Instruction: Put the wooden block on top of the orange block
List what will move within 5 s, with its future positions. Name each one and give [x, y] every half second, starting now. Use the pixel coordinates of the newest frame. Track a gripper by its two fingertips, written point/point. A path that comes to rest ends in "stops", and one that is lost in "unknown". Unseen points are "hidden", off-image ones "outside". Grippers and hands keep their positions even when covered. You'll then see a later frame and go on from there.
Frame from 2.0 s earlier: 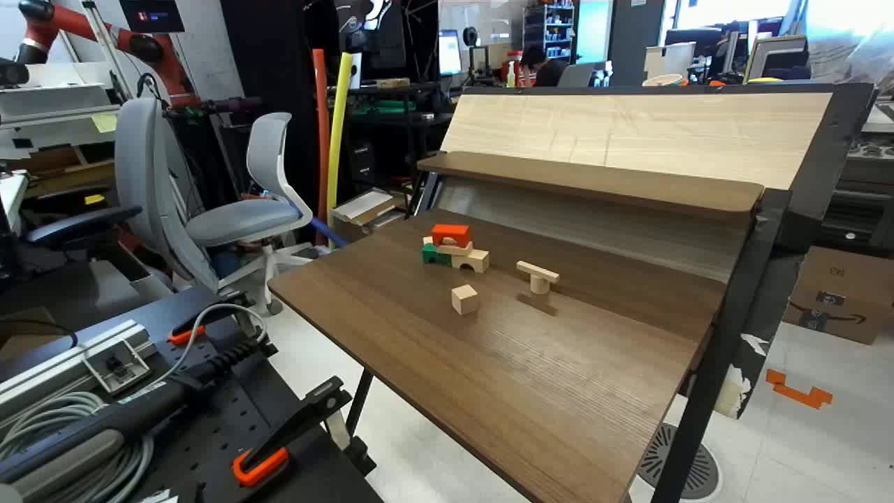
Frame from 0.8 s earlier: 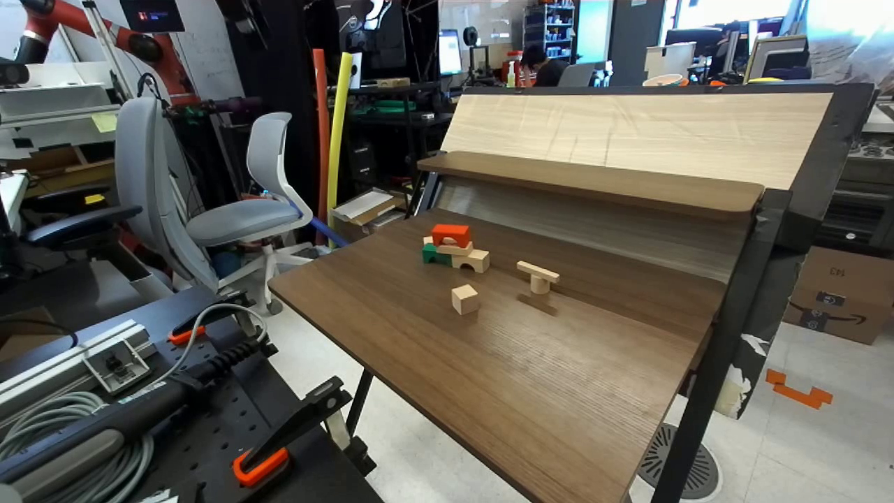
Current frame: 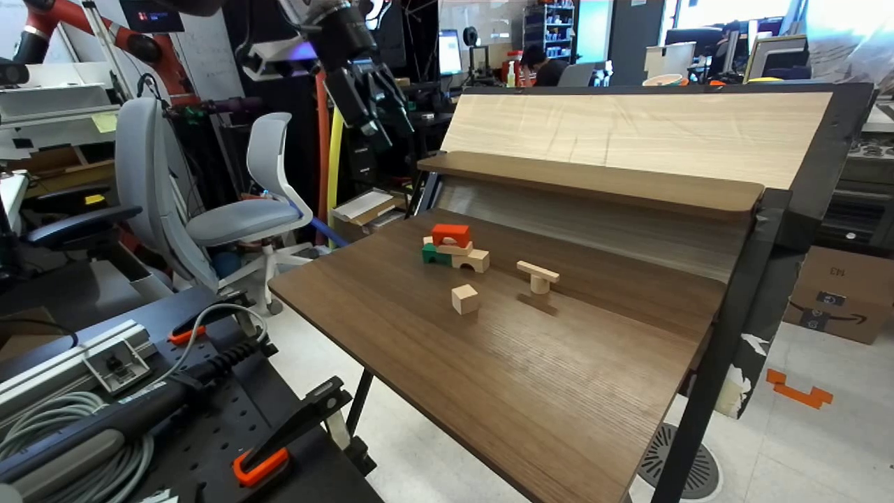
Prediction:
gripper: [388, 148]/[409, 135] [383, 217]/[408, 202] [384, 212]/[401, 199] [397, 200]/[407, 191] [399, 204]/[410, 194] [406, 209]/[418, 199] [419, 217]/[427, 206] [428, 221]/[435, 209] [433, 220]/[435, 208] [438, 230]/[440, 217] [444, 238]/[446, 225]

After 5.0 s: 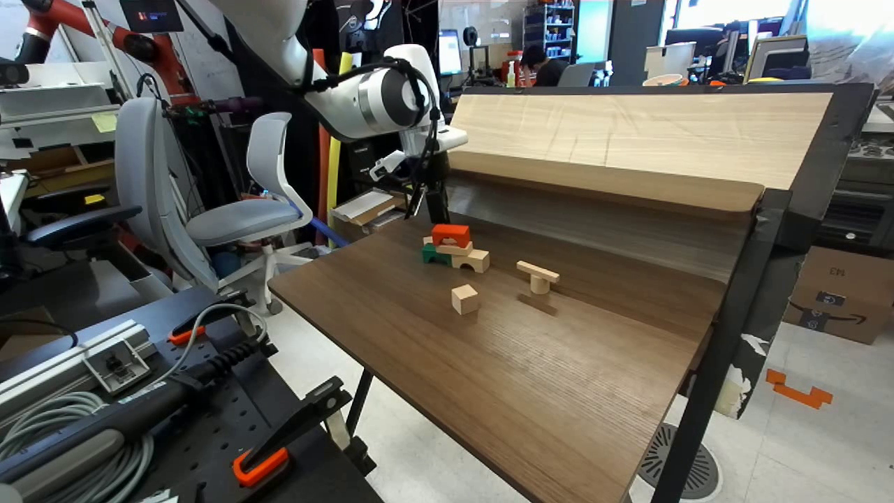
gripper: [444, 238]/[446, 225] [449, 243]/[450, 230] [452, 236]/[452, 231] [454, 223]/[454, 223] [454, 229]/[452, 222] [454, 211]/[444, 200] [446, 221]/[431, 212] [434, 235]/[418, 226] stops

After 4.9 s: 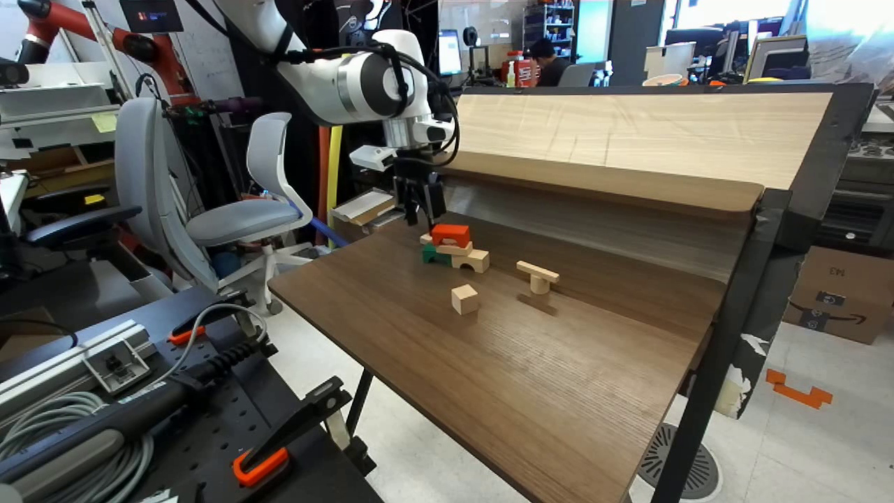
flat wooden block: [436, 236] [436, 236] [436, 236] [435, 234] [435, 228] [436, 214] [437, 200] [444, 191] [444, 196] [443, 200] [442, 206]
gripper: [435, 233]/[414, 224] [437, 233]/[416, 224] [440, 238]/[419, 229] [438, 240]/[428, 235] [438, 234]/[431, 231] [436, 228]/[431, 224] [439, 205]/[435, 202] [446, 195]/[445, 191] [442, 201]/[446, 197] [440, 204]/[445, 200] [440, 211]/[446, 208]

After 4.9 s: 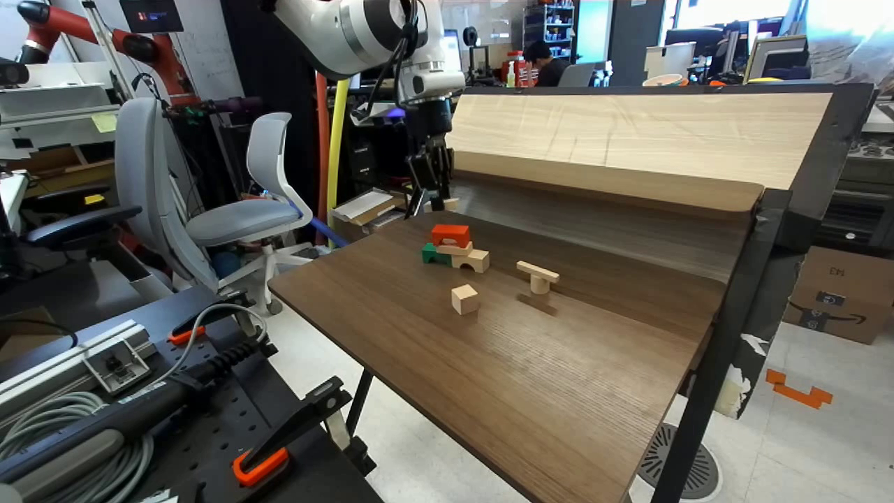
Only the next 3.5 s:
flat wooden block: [441, 204] [447, 217] [447, 217] [447, 217] [448, 217] [448, 220] stops

